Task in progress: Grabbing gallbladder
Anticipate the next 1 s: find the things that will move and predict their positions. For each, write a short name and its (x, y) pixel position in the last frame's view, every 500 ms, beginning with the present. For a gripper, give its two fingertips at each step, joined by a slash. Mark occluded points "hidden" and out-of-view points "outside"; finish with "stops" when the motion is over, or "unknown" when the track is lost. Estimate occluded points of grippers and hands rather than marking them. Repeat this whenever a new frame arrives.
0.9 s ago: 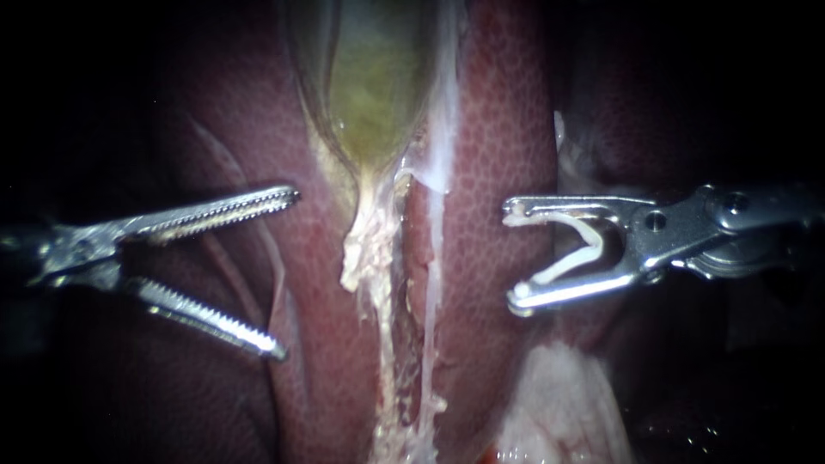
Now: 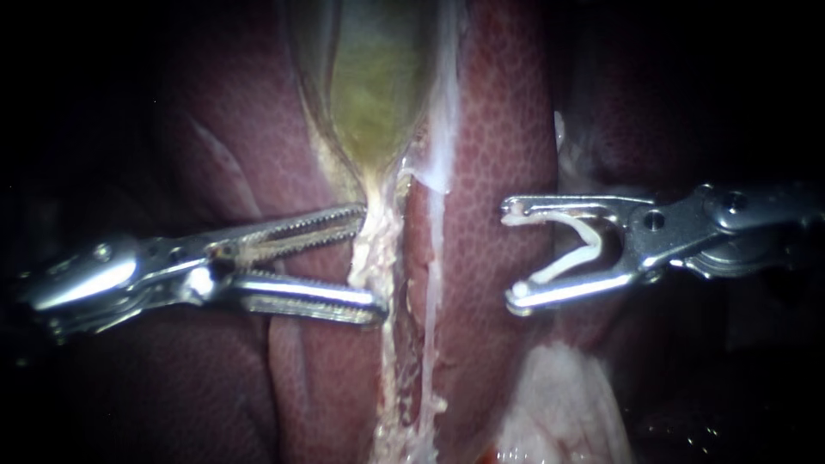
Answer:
left gripper: (366, 214)/(384, 311) (383, 235)/(385, 242) (343, 236)/(346, 242)

